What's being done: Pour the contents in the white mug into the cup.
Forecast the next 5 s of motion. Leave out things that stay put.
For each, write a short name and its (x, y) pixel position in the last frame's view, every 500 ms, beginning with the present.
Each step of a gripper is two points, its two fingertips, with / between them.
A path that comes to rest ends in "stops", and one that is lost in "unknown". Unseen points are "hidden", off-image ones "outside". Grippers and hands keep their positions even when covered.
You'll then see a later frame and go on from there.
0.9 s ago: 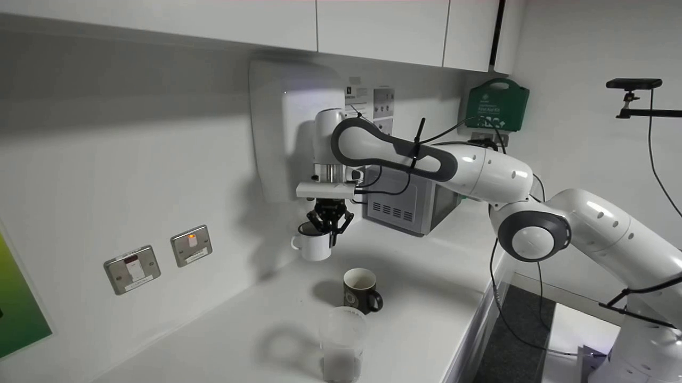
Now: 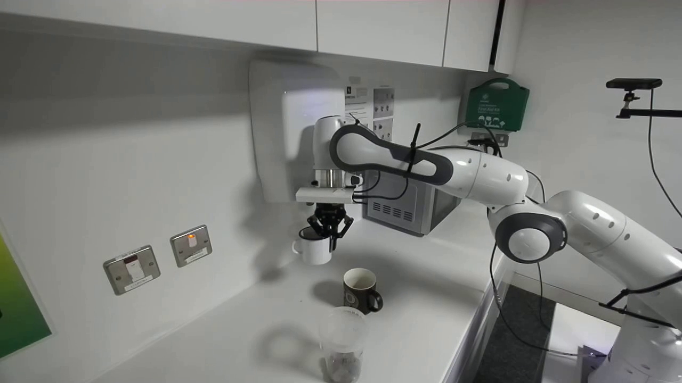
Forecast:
white mug with dark rim: (314, 246) (304, 262) (297, 282) (295, 298) (294, 307) (293, 314) stops
gripper: (332, 252)/(330, 252) (324, 266)/(322, 266) (318, 286)/(316, 286) (318, 301)/(316, 301) (313, 313)/(311, 313) (314, 316)/(312, 316) (317, 316)/(310, 317) (327, 310)/(301, 312) (335, 285)/(300, 287) (353, 264)/(317, 269) (354, 261)/(317, 264)

